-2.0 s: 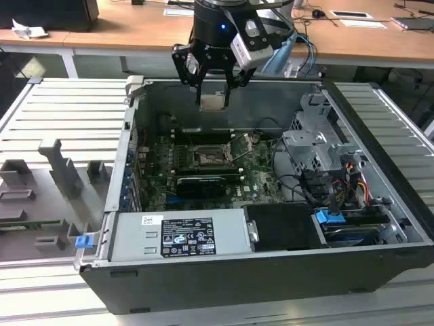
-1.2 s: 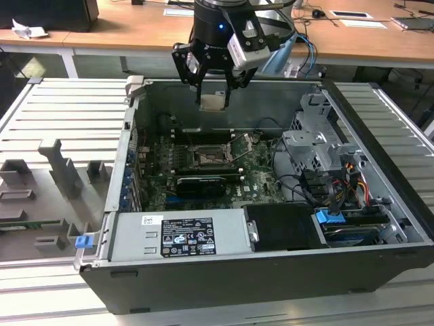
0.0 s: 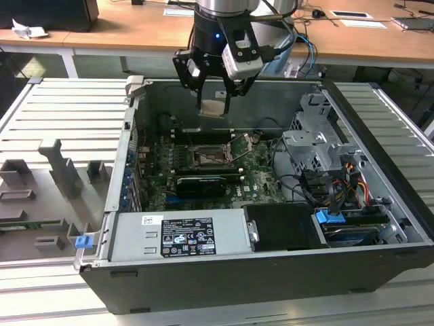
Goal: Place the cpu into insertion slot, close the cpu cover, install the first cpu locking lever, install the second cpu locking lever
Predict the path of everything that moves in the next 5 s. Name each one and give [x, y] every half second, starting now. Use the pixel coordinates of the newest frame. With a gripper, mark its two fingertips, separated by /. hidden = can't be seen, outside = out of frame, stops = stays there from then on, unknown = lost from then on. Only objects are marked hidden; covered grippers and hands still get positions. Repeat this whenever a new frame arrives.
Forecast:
square silver CPU: [212, 109] [212, 112] [213, 115] [213, 116] [214, 117] [214, 119] [214, 121] [215, 123] [215, 126] [215, 128] [215, 130]
gripper: [224, 114]/[201, 111] [225, 118]/[203, 113] [225, 121]/[204, 115] [225, 123]/[205, 116] [225, 125]/[206, 116] [225, 127]/[207, 117] [225, 128]/[207, 118] [225, 132]/[209, 120] [225, 134]/[211, 122] [224, 138]/[212, 125] [224, 140]/[213, 127]

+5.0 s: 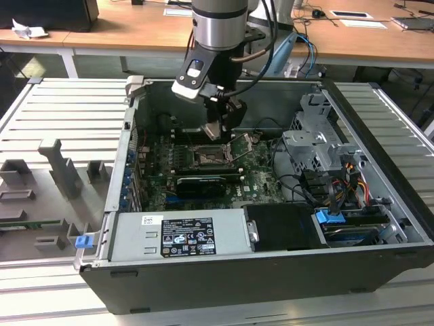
square silver CPU: [215, 130] [215, 132] [215, 133] [215, 135] [215, 135] [215, 136] [215, 136] [216, 137] stops
gripper: [224, 140]/[213, 127] [223, 143]/[215, 129] [223, 144]/[215, 130] [222, 145]/[215, 131] [222, 145]/[215, 131] [222, 146]/[216, 131] [222, 147]/[217, 132] [222, 148]/[217, 133] [222, 148]/[217, 134] stops

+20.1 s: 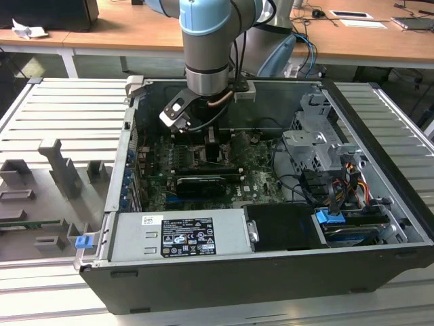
gripper: [212, 165]/[210, 150] [212, 164]/[210, 148] [212, 161]/[210, 148] [211, 153]/[211, 153] [211, 153]/[211, 153] [211, 153]/[211, 153] [211, 153]/[211, 152] [211, 152]/[211, 151] [213, 150]/[213, 149] [213, 143]/[213, 143] [217, 138]/[217, 137]

